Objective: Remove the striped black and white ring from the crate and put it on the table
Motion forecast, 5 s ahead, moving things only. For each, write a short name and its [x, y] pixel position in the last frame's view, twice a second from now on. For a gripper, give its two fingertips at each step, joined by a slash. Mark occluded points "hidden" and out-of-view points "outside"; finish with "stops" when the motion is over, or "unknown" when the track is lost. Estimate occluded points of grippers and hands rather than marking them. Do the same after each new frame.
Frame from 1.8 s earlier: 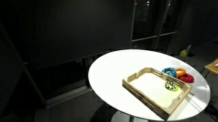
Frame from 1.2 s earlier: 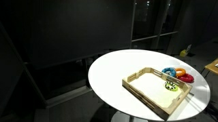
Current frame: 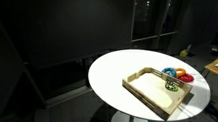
gripper: outside/[216, 57] outside/[209, 60] outside/[209, 61] [208, 61]/[196, 64] [194, 68]/[182, 72] [187, 78]/[176, 82] [182, 81]/[172, 85] [181, 79]/[171, 84] [177, 81]/[168, 86] [176, 85]/[166, 89] [173, 86]/[164, 90]

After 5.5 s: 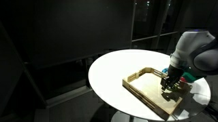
black and white striped ring: [170, 85] [168, 87] [167, 85] [166, 77] [170, 68] [175, 66] [176, 69] [174, 73] [173, 79] stops
gripper: [170, 88]/[163, 90] [166, 88]/[165, 89] [165, 85]/[163, 85] [162, 78]/[161, 78] [166, 69]/[165, 69] [172, 66]/[170, 66] [173, 70]/[172, 70] [175, 70]/[170, 71] [179, 68]/[167, 70] [180, 68]/[169, 70] [188, 65]/[177, 67]

